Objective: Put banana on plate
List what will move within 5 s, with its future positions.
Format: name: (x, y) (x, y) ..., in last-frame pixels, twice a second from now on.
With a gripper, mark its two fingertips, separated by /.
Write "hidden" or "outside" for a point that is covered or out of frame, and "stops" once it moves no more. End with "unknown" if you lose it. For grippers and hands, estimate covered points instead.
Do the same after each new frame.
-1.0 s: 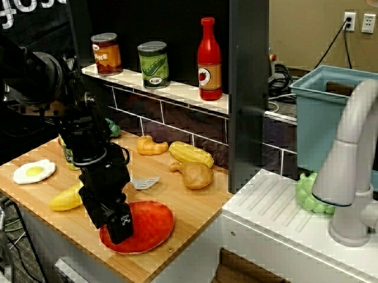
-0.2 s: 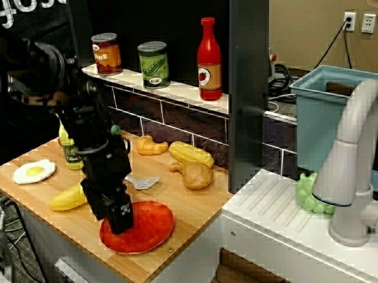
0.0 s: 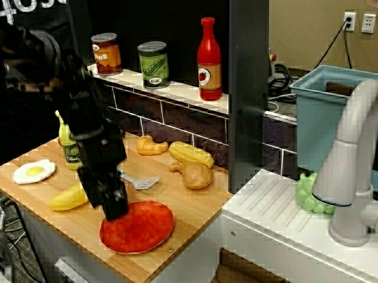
yellow toy banana: (79, 194) (79, 194) (79, 194) (79, 194) (79, 194) (80, 195) (83, 196) (95, 187) (99, 190) (106, 227) (121, 217)
black robot gripper: (116, 218)/(97, 204) (90, 183)/(72, 173) (92, 174)/(73, 167) (96, 180)/(77, 174) (95, 189)/(76, 180) (95, 204)/(74, 188) (96, 208)/(75, 191) (108, 196)/(88, 181) (112, 201)/(91, 184) (118, 242)/(98, 222) (135, 228)/(114, 210)

